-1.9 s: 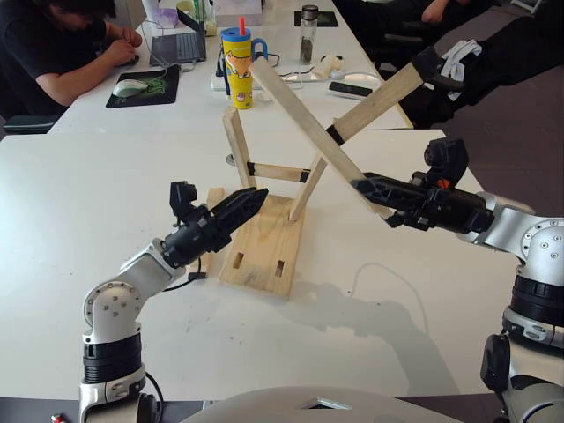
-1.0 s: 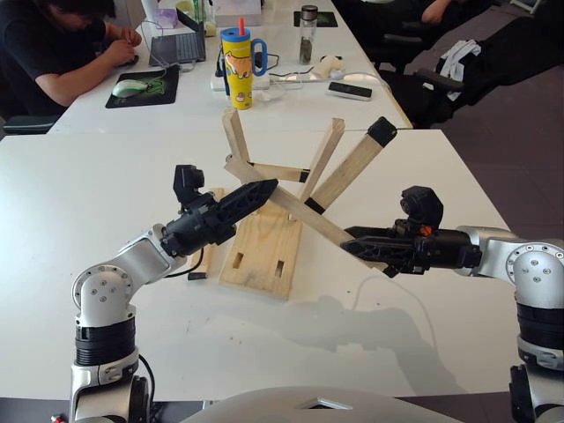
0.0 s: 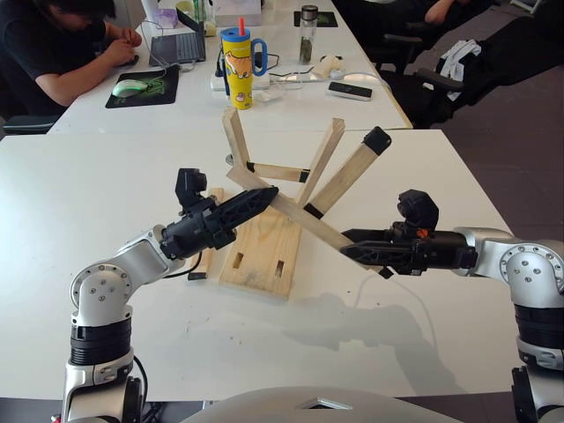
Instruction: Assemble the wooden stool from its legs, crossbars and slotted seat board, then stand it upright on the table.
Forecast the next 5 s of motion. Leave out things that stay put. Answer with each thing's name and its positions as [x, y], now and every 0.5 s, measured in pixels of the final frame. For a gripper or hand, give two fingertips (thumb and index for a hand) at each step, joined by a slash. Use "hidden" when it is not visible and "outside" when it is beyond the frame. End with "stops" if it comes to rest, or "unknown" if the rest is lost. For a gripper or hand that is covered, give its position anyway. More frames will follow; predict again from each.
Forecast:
wooden stool seat with two legs and crossbar: [271, 215] [271, 215] [273, 208] [276, 192] [278, 182] stops
wooden leg with attached crossbar: [319, 207] [250, 192] [213, 180] [226, 171] [240, 168] [249, 176] [253, 183] [257, 185] [258, 188] [254, 189] [252, 191]
left gripper: [279, 189]/[269, 189] [215, 173]/[207, 173] [186, 161]/[177, 161] [207, 156]/[196, 152] [228, 157]/[215, 147] [242, 168]/[230, 151] [246, 177]/[239, 157] [251, 180]/[244, 159] [251, 185]/[244, 162] [244, 188]/[238, 163] [241, 191]/[238, 165]
right gripper: [339, 250]/[341, 233] [308, 283]/[311, 249] [292, 294]/[296, 252] [300, 270]/[306, 234] [300, 242]/[308, 220] [290, 224]/[300, 218] [283, 229]/[291, 223] [278, 232]/[286, 226] stops
human hand on the left: [131, 48]/[137, 54] [130, 46]/[136, 53] [129, 46]/[135, 52] [130, 46]/[137, 52] [131, 48]/[139, 56] [133, 52]/[140, 62] [133, 52]/[140, 63] [133, 54]/[140, 64] [134, 55]/[141, 66] [133, 55]/[139, 64] [130, 53]/[137, 61]
second person's hand: [435, 18]/[426, 22] [436, 19]/[427, 23] [436, 19]/[427, 23] [436, 19]/[427, 23] [436, 20]/[427, 23] [435, 20]/[426, 24] [434, 20]/[425, 24] [442, 13]/[440, 15] [455, 3]/[464, 1] stops

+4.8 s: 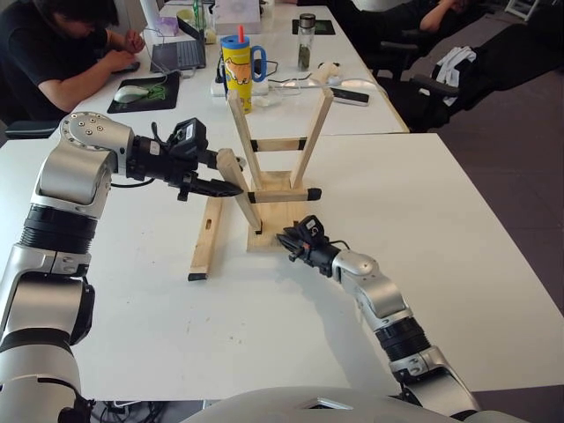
wooden leg with attached crossbar: [254, 191] [250, 190] [248, 180] [249, 182] [245, 187] [249, 187] [252, 192] [249, 197] stops
wooden leg with slot: [207, 233] [207, 233] [207, 233] [207, 233] [207, 233] [207, 233] [207, 233] [207, 233] [207, 233] [207, 233] [201, 220]
left gripper: [243, 191]/[238, 165] [237, 190]/[238, 165] [236, 176]/[237, 158] [236, 177]/[238, 160] [232, 184]/[237, 164] [237, 182]/[240, 163] [241, 188]/[240, 167] [235, 201]/[231, 178] [226, 209]/[219, 185] [209, 214]/[187, 197] [212, 216]/[166, 216]
human hand on the left: [130, 55]/[137, 61] [130, 52]/[138, 60] [132, 56]/[139, 65] [131, 55]/[139, 64] [132, 56]/[139, 66] [132, 57]/[139, 66] [133, 58]/[140, 68] [136, 63]/[143, 73] [137, 64]/[144, 75] [136, 60]/[143, 70] [134, 54]/[141, 64]

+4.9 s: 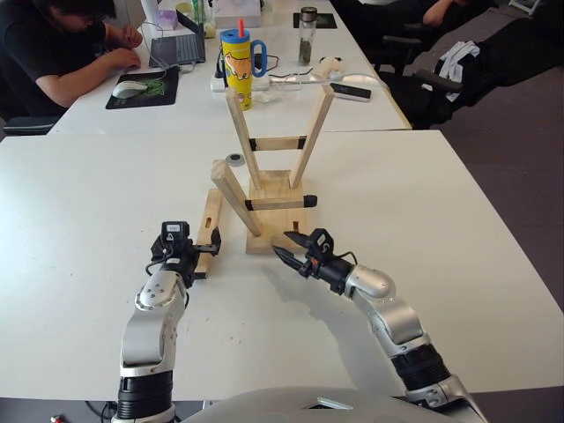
wooden leg with slot: [207, 233] [179, 168] [151, 104] [123, 40] [340, 67] [352, 178] [351, 208] [352, 225] [391, 209] [430, 193] [409, 185]
left gripper: [217, 226]/[171, 227] [192, 172]/[148, 173] [166, 118]/[126, 118] [141, 64]/[103, 63] [328, 119]/[293, 101] [327, 219]/[306, 203] [323, 243]/[304, 225] [323, 257]/[305, 239] [314, 259]/[296, 236] [306, 261]/[287, 234] [297, 253]/[280, 231]
right gripper: [272, 246]/[284, 233] [307, 228]/[321, 218] [342, 209]/[358, 203] [376, 191]/[396, 189] [378, 149]/[394, 145] [368, 180]/[379, 177] [384, 192]/[376, 193] [375, 199]/[363, 193] [408, 188]/[401, 182] [441, 177]/[439, 170] [421, 167]/[418, 161]
second person's hand: [457, 2]/[465, 1] [451, 8]/[454, 8] [445, 14]/[442, 16] [439, 19]/[430, 23] [434, 18]/[425, 22] stops

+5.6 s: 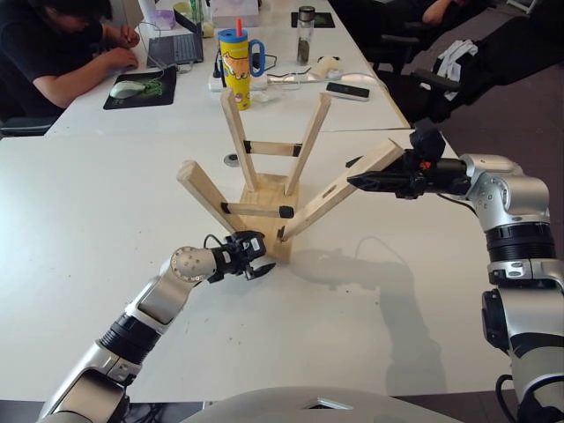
wooden stool seat with two legs and crossbar: [269, 187] [272, 187] [269, 191] [269, 191] [267, 191] [269, 191] [271, 186] [267, 176] [268, 174] [271, 173] [273, 174]
wooden leg with attached crossbar: [226, 203] [229, 203] [227, 205] [227, 204] [226, 204] [230, 202] [236, 199] [237, 192] [238, 189] stops
wooden leg with slot: [340, 189] [323, 197] [309, 207] [300, 206] [296, 205] [301, 204] [306, 198] [305, 186] stops
left gripper: [276, 263]/[264, 236] [280, 263]/[267, 236] [281, 263]/[266, 240] [282, 263]/[266, 240] [281, 263]/[265, 240] [285, 261]/[268, 239] [291, 253]/[273, 233] [292, 242]/[275, 225] stops
right gripper: [347, 180]/[345, 165] [323, 195]/[324, 176] [301, 212]/[303, 191] [287, 208]/[291, 188] [282, 207]/[287, 185] [280, 221]/[288, 200] [296, 177]/[305, 160] [334, 46]/[340, 41] [291, 64]/[296, 61] [308, 15]/[314, 14] [274, 100]/[278, 98]
human hand on the left: [130, 53]/[137, 63] [136, 46]/[142, 56] [133, 55]/[140, 64] [134, 58]/[141, 67] [130, 58]/[137, 68] [135, 56]/[142, 66] [135, 53]/[142, 59] [123, 50]/[130, 47] [124, 49]/[131, 44] [123, 48]/[131, 43] [136, 50]/[145, 45]
human hand on the right: [129, 34]/[136, 41] [134, 34]/[141, 41] [134, 47]/[141, 54] [135, 50]/[142, 57] [134, 53]/[141, 60] [140, 51]/[147, 58] [140, 49]/[147, 56] [131, 47]/[138, 53] [130, 45]/[137, 49] [129, 42]/[136, 46] [144, 43]/[152, 48]
second person's hand: [433, 19]/[424, 23] [437, 20]/[428, 24] [455, 6]/[465, 2] [459, 8]/[470, 2] [458, 9]/[469, 2] [466, 10]/[477, 3] [465, 9]/[476, 3] [453, 5]/[463, 1] [450, 6]/[461, 2] [450, 8]/[461, 3] [456, 5]/[467, 1]

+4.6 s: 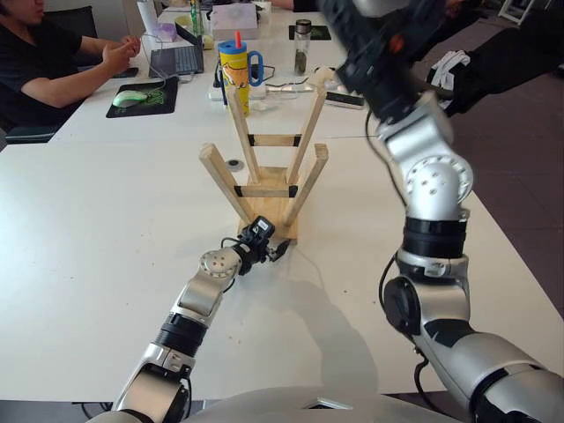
wooden stool seat with two legs and crossbar: [272, 173] [274, 172] [275, 167] [274, 167] [274, 165] [277, 160] [278, 165] [287, 186] [289, 191] [290, 192] [295, 201]
wooden leg with attached crossbar: [239, 186] [241, 186] [241, 181] [240, 181] [237, 177] [232, 165] [229, 170] [217, 194] [216, 200] [215, 200] [216, 208]
wooden leg with slot: [307, 184] [308, 184] [312, 179] [310, 179] [306, 178] [293, 173] [281, 171] [219, 161] [206, 160] [207, 160] [213, 165]
left gripper: [291, 239]/[274, 224] [285, 235]/[266, 222] [244, 209]/[223, 201] [181, 154]/[170, 155] [171, 154]/[168, 154] [221, 180]/[218, 180] [228, 226]/[225, 224] [213, 218]/[210, 215] [173, 227]/[170, 227] [197, 241]/[193, 240] [214, 244]/[210, 242]
right gripper: [316, 0]/[322, 0] [296, 102]/[299, 99] [382, 116]/[386, 115] [383, 151]/[387, 151] [372, 155]/[376, 155] [302, 195]/[306, 193] [280, 159]/[282, 156] [237, 193]/[239, 190] [293, 240]/[295, 237] [332, 223]/[334, 222] [323, 228]/[325, 226]
human hand on the left: [123, 48]/[130, 43] [135, 47]/[145, 42] [132, 36]/[142, 32] [131, 37]/[140, 33] [131, 39]/[139, 36] [133, 40]/[142, 38] [133, 39]/[142, 36] [135, 38]/[144, 38] [132, 39]/[140, 41] [134, 39]/[142, 40] [138, 41]/[146, 41]
human hand on the right: [129, 41]/[136, 45] [144, 40]/[152, 45] [140, 29]/[149, 33] [139, 30]/[148, 34] [140, 32]/[148, 36] [141, 33]/[149, 38] [140, 32]/[148, 37] [143, 33]/[150, 39] [139, 36]/[146, 42] stops
second person's hand: [450, 8]/[461, 4] [452, 8]/[460, 5] [438, 20]/[430, 23] [436, 20]/[427, 24] [434, 20]/[426, 24] [434, 20]/[426, 24] [435, 20]/[426, 24] [439, 20]/[430, 24] [435, 21]/[426, 24] [436, 21]/[427, 25] [446, 16]/[444, 16]

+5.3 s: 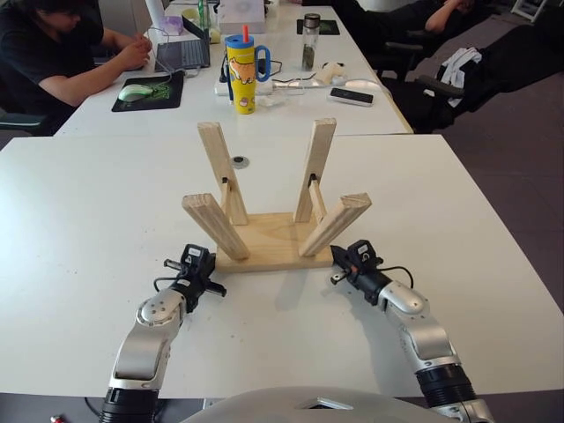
wooden stool seat with two legs and crossbar: [300, 215] [300, 215] [304, 203] [303, 194] [300, 198] [299, 201] [300, 199] [301, 198] [302, 197] [304, 192] [306, 162]
wooden leg with attached crossbar: [218, 220] [218, 220] [225, 189] [230, 163] [234, 163] [235, 166] [236, 165] [237, 165] [238, 163] [244, 153] [241, 170]
wooden leg with slot: [223, 174] [223, 174] [234, 168] [239, 176] [239, 196] [240, 203] [242, 202] [243, 201] [244, 199] [245, 190] [245, 211]
left gripper: [217, 256]/[214, 253] [215, 263]/[211, 260] [218, 250]/[215, 247] [216, 237]/[213, 233] [198, 235]/[191, 229] [204, 238]/[192, 222] [220, 246]/[211, 224] [229, 247]/[223, 224] [232, 237]/[227, 217] [226, 214]/[222, 204] [206, 160]/[203, 166]
right gripper: [330, 248]/[333, 245] [333, 259]/[336, 256] [342, 245]/[345, 243] [349, 232]/[352, 228] [364, 244]/[369, 239] [352, 249]/[360, 234] [329, 241]/[340, 218] [324, 235]/[336, 214] [330, 230]/[340, 213] [343, 221]/[352, 210] [367, 142]/[373, 146]
human hand on the left: [142, 43]/[151, 44] [139, 48]/[147, 52] [137, 43]/[145, 45] [136, 40]/[144, 42] [137, 44]/[147, 51] [139, 44]/[149, 52] [137, 41]/[146, 45] [134, 40]/[143, 42] stops
second person's hand: [460, 7]/[470, 4] [457, 9]/[466, 5] [445, 17]/[443, 17] [438, 21]/[429, 25] stops

